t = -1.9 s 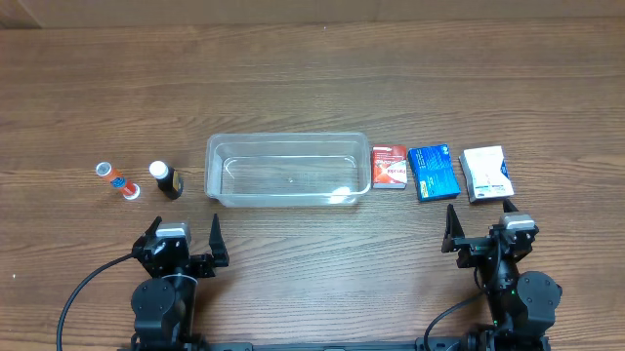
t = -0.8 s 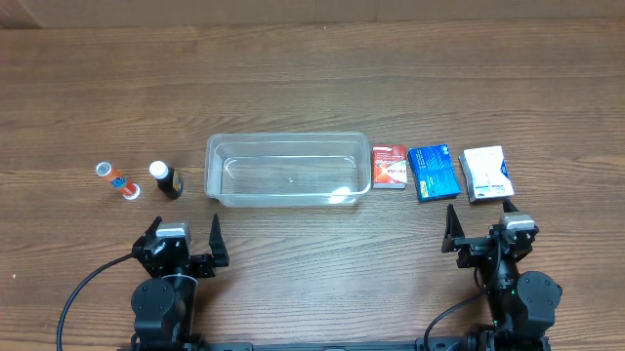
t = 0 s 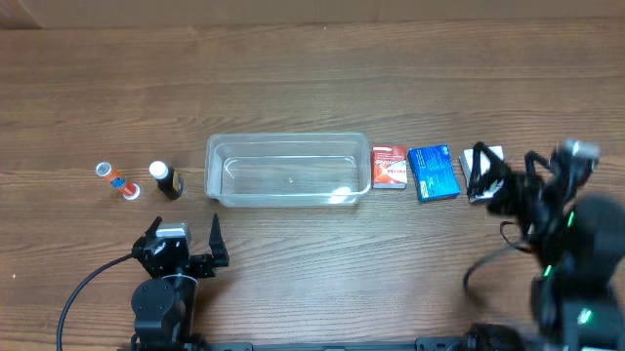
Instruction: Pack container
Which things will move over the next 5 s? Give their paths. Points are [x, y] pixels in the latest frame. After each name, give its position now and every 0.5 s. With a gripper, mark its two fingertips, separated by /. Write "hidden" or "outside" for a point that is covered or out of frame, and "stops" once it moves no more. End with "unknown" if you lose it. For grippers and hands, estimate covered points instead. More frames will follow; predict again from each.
white box: [486, 174] [486, 174] [492, 171] [493, 174] [504, 180] [478, 174] [478, 174] [477, 177] [377, 140] [337, 165] [338, 170]
robot's right gripper: [477, 143]/[526, 152] [462, 163]/[508, 173] [461, 171]/[506, 180] [484, 150]/[530, 162] [467, 170]/[508, 179] [451, 148]/[496, 152] [457, 168]/[503, 171] [458, 174]/[495, 179] [387, 129]/[415, 127] [325, 167]/[356, 165] [412, 119]/[462, 130]

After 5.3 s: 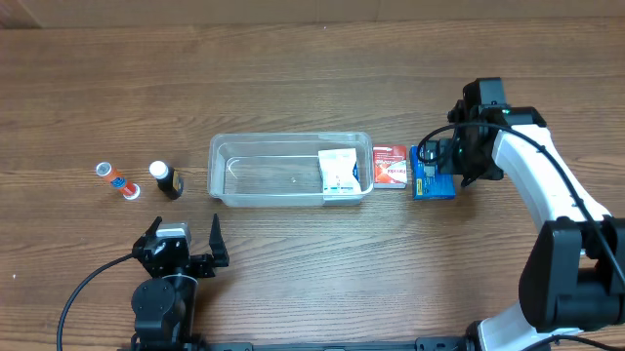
blue box: [433, 173] [369, 168] [306, 164] [302, 169] [301, 173] [295, 174] stops
red box: [389, 167] hidden hidden [389, 167] [389, 167] [389, 167] [404, 163] [307, 154] [250, 161] [248, 174] [253, 175]
robot's right gripper: [428, 168]/[474, 170] [428, 181]/[459, 183] [298, 170]/[332, 163] [285, 172]/[321, 172] [374, 122]/[425, 131] [375, 165]/[418, 166] [393, 178]/[425, 178] [258, 159]/[291, 154] [238, 176]/[269, 171] [239, 177]/[274, 172] [328, 163]/[340, 163]

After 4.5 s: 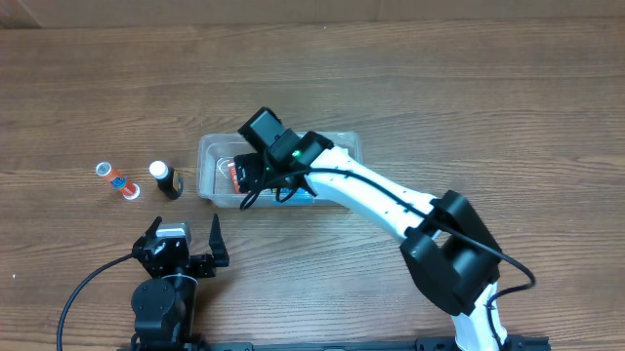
white box: [330, 172] [336, 172] [351, 170] [370, 167] [388, 165] [393, 164] [397, 163] stops
blue box: [291, 174] [296, 174] [311, 172] [330, 170] [348, 169] [353, 167] [357, 166] stops
red box: [248, 175] [253, 175] [268, 174] [287, 172] [306, 171] [313, 169] [319, 167] [325, 166] stops
clear plastic container: [279, 170] [289, 170] [305, 168] [325, 166] [343, 164] [347, 163] [351, 162] stops
robot's left gripper: [162, 221]/[214, 217] [162, 221]/[214, 217] [162, 221]/[214, 217] [162, 221]/[214, 217] [162, 221]/[214, 217] [162, 221]/[214, 217] [162, 221]/[214, 217] [162, 221]/[214, 217] [176, 234]/[224, 228] [143, 161]/[202, 148] [62, 208]/[110, 173]
robot's right gripper: [243, 175]/[279, 171] [333, 165]/[341, 165] [395, 161]/[401, 161] [317, 133]/[330, 131] [283, 177]/[283, 177] [295, 170]/[295, 170] [305, 119]/[343, 112] [469, 69]/[508, 89] [516, 67]/[558, 98] stops

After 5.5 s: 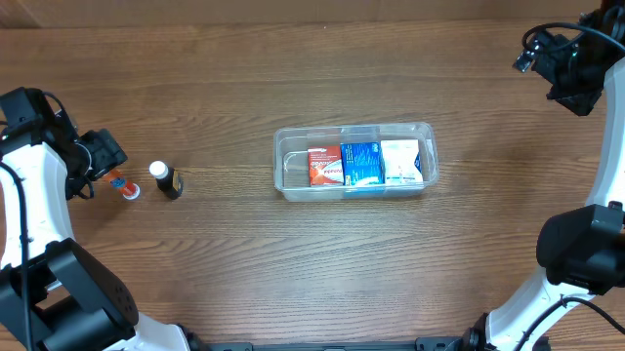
orange tube: [117, 180] [117, 181] [106, 157] [260, 133] [306, 146] [294, 145] [297, 141] stops
dark bottle with white cap: [167, 180] [167, 180] [167, 180] hidden [167, 180] [167, 180] [167, 180] [167, 180] [167, 180] [168, 185] [217, 169]
robot's left gripper: [87, 183]/[121, 157] [99, 181]/[120, 167] [90, 168]/[101, 161] [267, 114]/[280, 116] [301, 134]/[311, 137] [292, 133]/[302, 136] [294, 127]/[304, 130] [236, 100]/[273, 105] [131, 180]/[165, 167] [152, 181]/[171, 174] [166, 129]/[179, 126]

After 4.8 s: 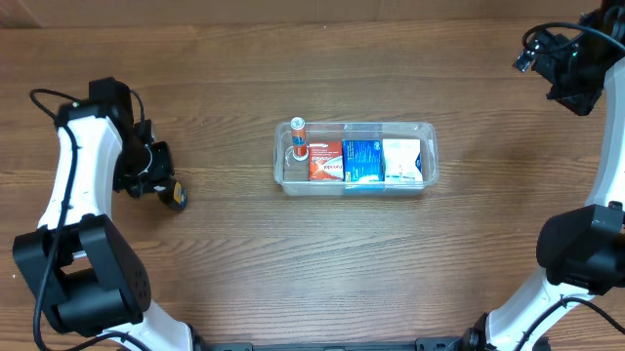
dark bottle with white cap: [169, 190] [288, 137] [303, 164] [296, 167] [294, 166] stops
robot's left gripper: [159, 190]/[170, 186] [273, 132]/[286, 135] [299, 149]/[310, 153] [295, 155]/[305, 160] [280, 153]/[301, 161] [37, 202]/[106, 166] [46, 199]/[112, 163] [50, 194]/[115, 160] stops
robot's right gripper: [516, 67]/[558, 97] [516, 67]/[558, 97] [516, 67]/[558, 97] [516, 67]/[558, 97] [516, 67]/[558, 97] [516, 67]/[558, 97] [516, 67]/[558, 97] [475, 46]/[530, 68] [523, 84]/[598, 94] [447, 219]/[498, 221] [436, 233]/[484, 233]

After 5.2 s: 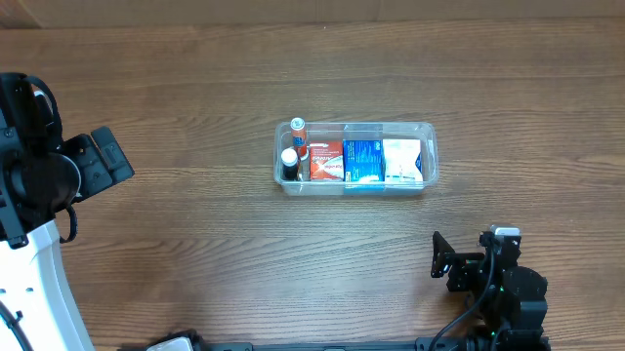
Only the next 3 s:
robot's left gripper: [51, 193]/[116, 159] [51, 193]/[116, 159] [125, 130]/[190, 127] [194, 214]/[243, 223] [197, 221]/[244, 231] stops

